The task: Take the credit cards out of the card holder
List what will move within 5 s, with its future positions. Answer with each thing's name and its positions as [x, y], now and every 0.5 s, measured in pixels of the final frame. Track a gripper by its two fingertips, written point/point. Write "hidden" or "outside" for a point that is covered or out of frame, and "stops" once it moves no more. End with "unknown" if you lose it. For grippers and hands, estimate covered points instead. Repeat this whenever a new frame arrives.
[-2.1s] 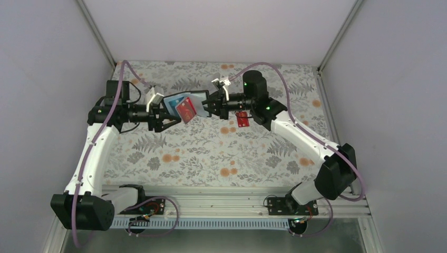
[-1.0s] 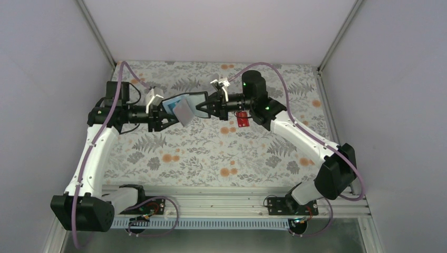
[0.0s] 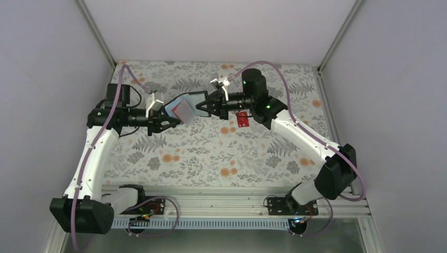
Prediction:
red credit card: [183, 111] [181, 108] [180, 104] [183, 105] [184, 112] [186, 117] [185, 119] [186, 119] [187, 119] [188, 119] [195, 118]
robot's left gripper: [179, 116]/[180, 121] [178, 113]/[179, 115] [149, 105]/[152, 106] [181, 112]/[182, 114] [182, 119]/[182, 121] [182, 123]/[183, 125] [182, 124]/[183, 126] [183, 124]/[183, 129] [183, 125]/[183, 128] stops
robot's right gripper: [196, 107]/[196, 105] [196, 108]/[197, 105] [206, 101]/[209, 98] [185, 112]/[186, 109] [192, 114]/[192, 110] [195, 116]/[195, 110] [193, 117]/[193, 115] [193, 117]/[193, 116] [196, 117]/[196, 116] [194, 121]/[194, 119] [204, 114]/[204, 113]

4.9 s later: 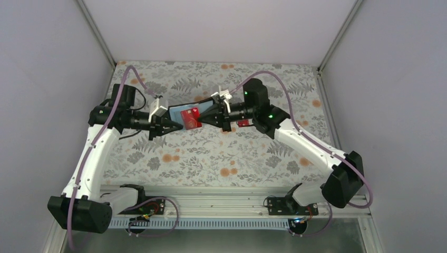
black card holder with light blue sleeves: [191, 113] [183, 104] [175, 95] [175, 95] [176, 95] [178, 97] [180, 99] [184, 104] [186, 110] [186, 113] [186, 109]
red credit card: [191, 118] [216, 117] [241, 117] stops
robot's left gripper: [182, 124]/[182, 126] [173, 112]/[175, 114] [164, 106]/[166, 108] [164, 106]/[167, 108] [165, 107]/[167, 108] [166, 107]/[167, 108] [167, 108]/[169, 109] [174, 113]/[175, 115] [177, 120]/[178, 122] [178, 122]/[178, 124] [176, 116]/[177, 118]
robot's right gripper: [199, 118]/[199, 117] [241, 95]/[242, 95] [246, 116]/[246, 116] [248, 117]/[248, 117] [248, 117]/[248, 117] [248, 118]/[250, 118] [251, 112]/[258, 111] [200, 102]/[211, 87] [192, 110]/[201, 98] [196, 115]/[199, 106] [207, 111]/[210, 99]

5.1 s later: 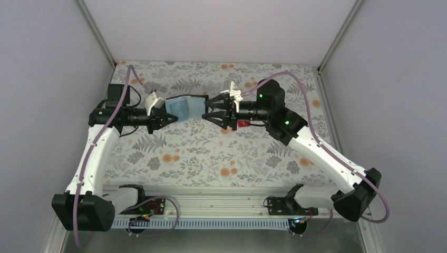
black card holder with light blue sleeves: [186, 108] [185, 108] [185, 111] [185, 116] [187, 117] [185, 118] [185, 115] [185, 110] [188, 108] [188, 110] [193, 109]
robot's left gripper: [176, 116]/[177, 118] [176, 116]/[176, 118] [177, 123]/[178, 125] [177, 126]/[178, 128] [178, 125]/[178, 127] [178, 127]/[178, 129] [177, 124]/[177, 127] [178, 117]/[178, 119] [177, 116]/[178, 118] [177, 114]/[179, 122] [175, 109]/[177, 118]
robot's right gripper: [202, 117]/[204, 104] [191, 112]/[194, 104] [191, 114]/[192, 111] [188, 119]/[188, 118] [199, 132]/[199, 127] [192, 130]/[193, 123] [186, 125]/[186, 119] [192, 118]/[194, 111] [203, 112]/[215, 92] [199, 109]/[199, 108] [205, 107]/[205, 106]

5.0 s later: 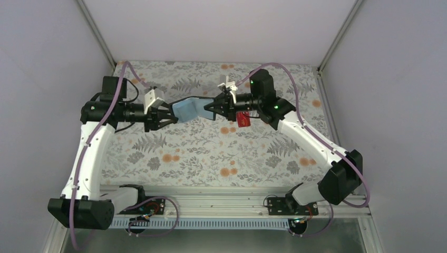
black card holder with light blue sleeves: [193, 109] [192, 110] [191, 110] hidden [183, 85] [186, 99] [189, 107] stops
robot's left gripper: [175, 110]/[177, 119] [177, 105]/[180, 114] [184, 109]/[184, 111] [138, 93]/[140, 95] [169, 90]/[171, 91] [183, 105]/[184, 108] [183, 113]/[183, 116] [183, 116]/[183, 119] stops
robot's right gripper: [205, 107]/[205, 106] [205, 109]/[205, 107] [204, 108]/[204, 106] [221, 90]/[228, 86] [192, 122]/[191, 112] [190, 103]/[191, 97] [194, 109]/[194, 104] [194, 112]/[194, 108] [193, 114]/[193, 113] stops

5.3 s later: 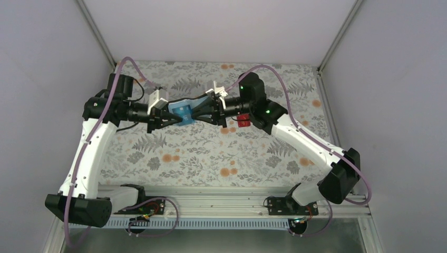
black card holder with light blue sleeves: [189, 110] [189, 110] [191, 110] [192, 111] [193, 111] [193, 110] [192, 104] [174, 89] [166, 83] stops
blue credit card: [183, 115] [183, 115] [187, 116] [188, 117] [190, 116] [194, 113] [209, 101] [219, 110] [219, 123] [222, 120] [222, 121]
robot's left gripper: [182, 116]/[182, 119] [182, 117]/[182, 120] [184, 118]/[184, 124] [184, 120]/[184, 123] [184, 119]/[183, 122] [185, 118]/[185, 121] [184, 115]/[184, 118] [157, 92]/[159, 93] stops
robot's right gripper: [191, 117]/[191, 113] [190, 114]/[190, 113] [196, 112]/[196, 111] [198, 115]/[198, 114] [195, 118]/[195, 116] [199, 115]/[199, 114] [207, 110]/[207, 109] [233, 99]/[233, 99] [222, 124]/[223, 124] [227, 120]/[227, 120] [227, 120]/[229, 120]

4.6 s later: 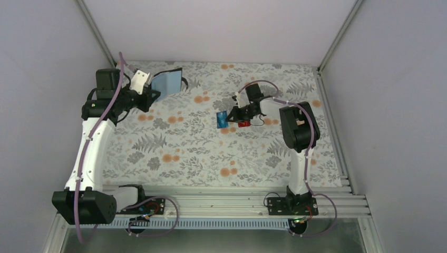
black card holder with light blue sleeves: [167, 83] [168, 84] [177, 88] [182, 101] [185, 102] [187, 103] [185, 102] [182, 101] [174, 93] hidden [184, 92]
robot's left gripper: [157, 92]/[159, 93] [158, 92]/[160, 93] [166, 96]/[168, 98] [174, 108]/[174, 111] [174, 108]/[175, 115] [173, 108]/[174, 115] [171, 101]/[174, 107] [170, 98]/[175, 108] [168, 100]/[170, 101] [128, 93]/[131, 95] [172, 97]/[174, 99]
robot's right gripper: [227, 120]/[227, 120] [227, 121]/[230, 121] [221, 100]/[230, 96] [197, 104]/[205, 87] [197, 101]/[197, 100] [200, 103]/[200, 101] [199, 104]/[199, 103] [196, 104]/[196, 102] [195, 103]/[197, 97] [201, 99]/[205, 92] [190, 109]/[191, 102]

